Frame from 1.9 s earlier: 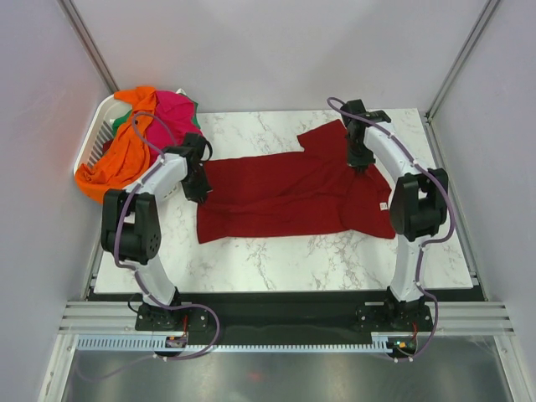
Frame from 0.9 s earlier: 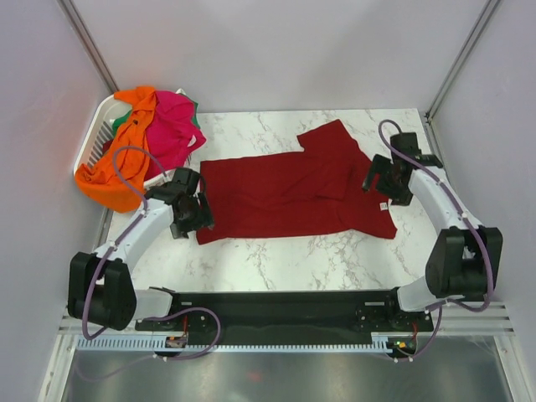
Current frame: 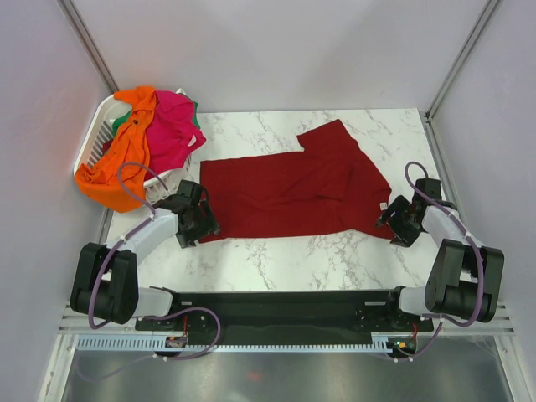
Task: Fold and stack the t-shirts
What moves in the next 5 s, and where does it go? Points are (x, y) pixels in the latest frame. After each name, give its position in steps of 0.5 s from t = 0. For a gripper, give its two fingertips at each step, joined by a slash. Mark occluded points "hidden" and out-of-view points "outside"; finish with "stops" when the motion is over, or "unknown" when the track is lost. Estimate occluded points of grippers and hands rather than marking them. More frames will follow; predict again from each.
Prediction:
robot's left gripper: (195, 243)/(216, 232) (195, 244)/(215, 234) (204, 246)/(223, 238) (217, 239)/(217, 239) (206, 228)/(206, 228) (196, 246)/(216, 237) (181, 218)/(208, 213) (181, 219)/(209, 215) (181, 219)/(209, 216) (180, 219)/(208, 215) (204, 180)/(230, 178)
robot's right gripper: (376, 226)/(391, 240) (395, 224)/(395, 224) (399, 219)/(399, 219) (396, 218)/(396, 218) (399, 216)/(399, 216) (395, 212)/(413, 233) (356, 136)/(377, 150) (336, 124)/(353, 133) (326, 127)/(337, 132) (333, 132)/(333, 132) (350, 136)/(350, 136)

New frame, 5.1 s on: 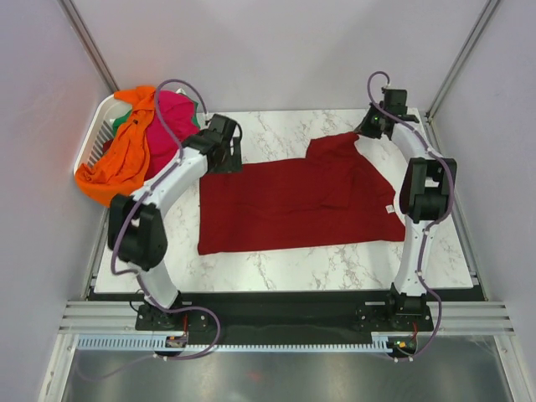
dark red t-shirt: (304, 201) (307, 200) (310, 199) (308, 199) (308, 198) (308, 200) (307, 202) (308, 209) (308, 214) stops
robot's left gripper: (209, 172)/(233, 170) (220, 156)/(242, 156) (211, 164)/(230, 163) (220, 160)/(232, 159) (227, 159)/(227, 159) (220, 161)/(220, 161) (209, 166)/(209, 166) (208, 178)/(208, 178) (212, 208)/(213, 208) (191, 210)/(216, 208) (196, 207)/(220, 205)
robot's right gripper: (356, 132)/(356, 132) (378, 137)/(378, 137) (384, 139)/(384, 139) (373, 142)/(373, 142) (350, 137)/(350, 137) (336, 127)/(336, 127) (355, 153)/(355, 153) (377, 168)/(377, 168) (394, 203)/(394, 203) (387, 210)/(411, 228) (372, 225)/(392, 245)

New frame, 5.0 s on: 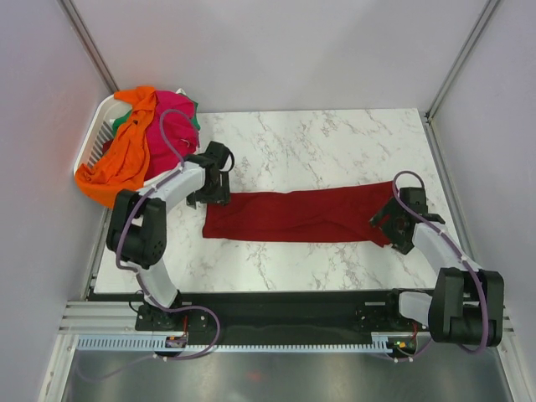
dark red t-shirt: (308, 215) (300, 200) (292, 187) (286, 200) (286, 200) (286, 201) (286, 201) (286, 201) (286, 201) (286, 205) (285, 208)
robot's left gripper: (196, 207)/(220, 206) (212, 211)/(212, 211) (237, 239)/(237, 239) (279, 271)/(305, 264) (267, 245)/(283, 244) (262, 255)/(264, 255) (252, 273)/(252, 273) (252, 260)/(270, 260) (264, 269)/(264, 269) (261, 274)/(280, 272) (259, 277)/(274, 276)
robot's right gripper: (372, 225)/(392, 245) (374, 212)/(375, 213) (347, 142)/(347, 142) (323, 119)/(333, 132) (341, 152)/(359, 165) (327, 220)/(343, 227) (328, 225)/(346, 230) (323, 248)/(340, 252) (323, 252)/(339, 256) (315, 275)/(330, 277) (309, 289)/(322, 290)

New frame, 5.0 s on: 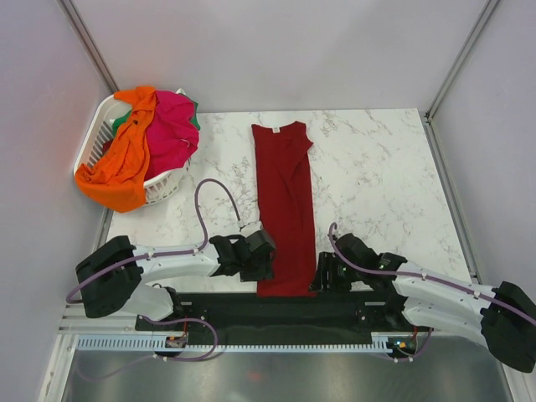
dark red t-shirt: (285, 209) (285, 209) (285, 209) (285, 209) (285, 209) (285, 208) (285, 206) (283, 186) (283, 179) stops
robot's left gripper: (259, 278)/(273, 276) (249, 280)/(275, 278) (240, 291)/(266, 290) (239, 295)/(264, 292) (244, 295)/(264, 292) (262, 288)/(265, 287) (268, 277)/(268, 277) (259, 248)/(259, 248) (262, 210)/(262, 210) (255, 181)/(273, 176) (239, 175)/(262, 168)
robot's right gripper: (309, 290)/(321, 291) (313, 293)/(313, 293) (313, 293)/(313, 293) (313, 293)/(313, 293) (313, 293)/(313, 293) (312, 293)/(312, 293) (312, 282)/(312, 282) (309, 232)/(309, 232) (315, 201)/(315, 201) (304, 165)/(325, 169) (316, 178)/(338, 182)

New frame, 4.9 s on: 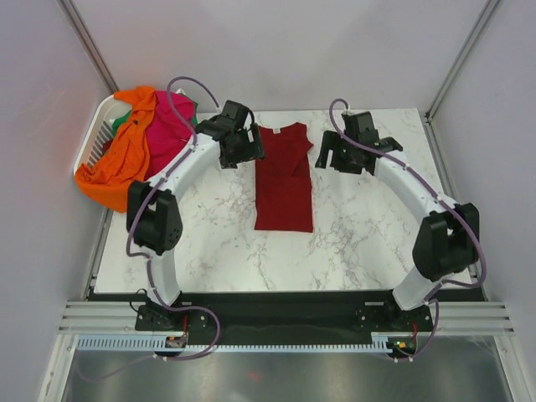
dark red t-shirt: (283, 178) (283, 178) (283, 178) (283, 178) (282, 186) (280, 198) (280, 189) stops
robot's left gripper: (239, 167)/(263, 160) (246, 220)/(267, 215) (253, 225)/(271, 220) (261, 227)/(266, 225) (262, 233)/(262, 233) (258, 232)/(258, 232) (260, 189)/(260, 189) (245, 157)/(267, 147) (229, 160)/(252, 152) (261, 194)/(269, 192) (260, 205)/(267, 203)
robot's right gripper: (318, 166)/(340, 170) (307, 223)/(320, 227) (304, 228)/(311, 231) (307, 230)/(307, 230) (312, 232)/(312, 232) (316, 222)/(316, 222) (311, 179)/(311, 179) (293, 137)/(314, 143) (309, 146)/(330, 151) (291, 179)/(291, 179) (301, 206)/(301, 206)

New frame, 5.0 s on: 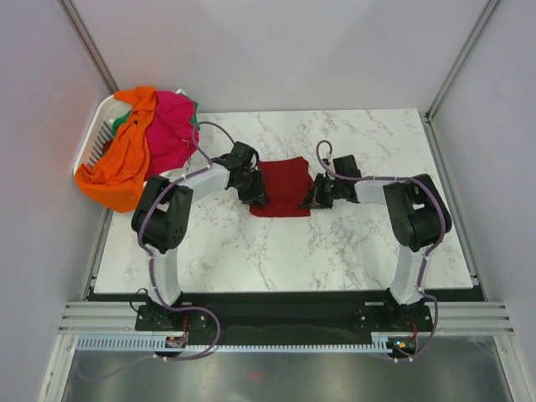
dark red t-shirt: (280, 188) (279, 188) (279, 188) (275, 186) (287, 174) (347, 146) (381, 137) (381, 137) (380, 136) (381, 136) (396, 136)
robot's left gripper: (260, 205)/(267, 203) (243, 186)/(257, 184) (223, 190)/(247, 187) (201, 222)/(226, 220) stops
robot's right gripper: (302, 206)/(302, 206) (319, 190)/(338, 194) (306, 188)/(327, 190) (292, 182)/(307, 186) (299, 176)/(299, 176) (374, 135)/(393, 136) (379, 119)/(405, 123) (374, 117)/(374, 117) (363, 132)/(363, 132) (352, 133)/(352, 133) (356, 134)/(356, 134)

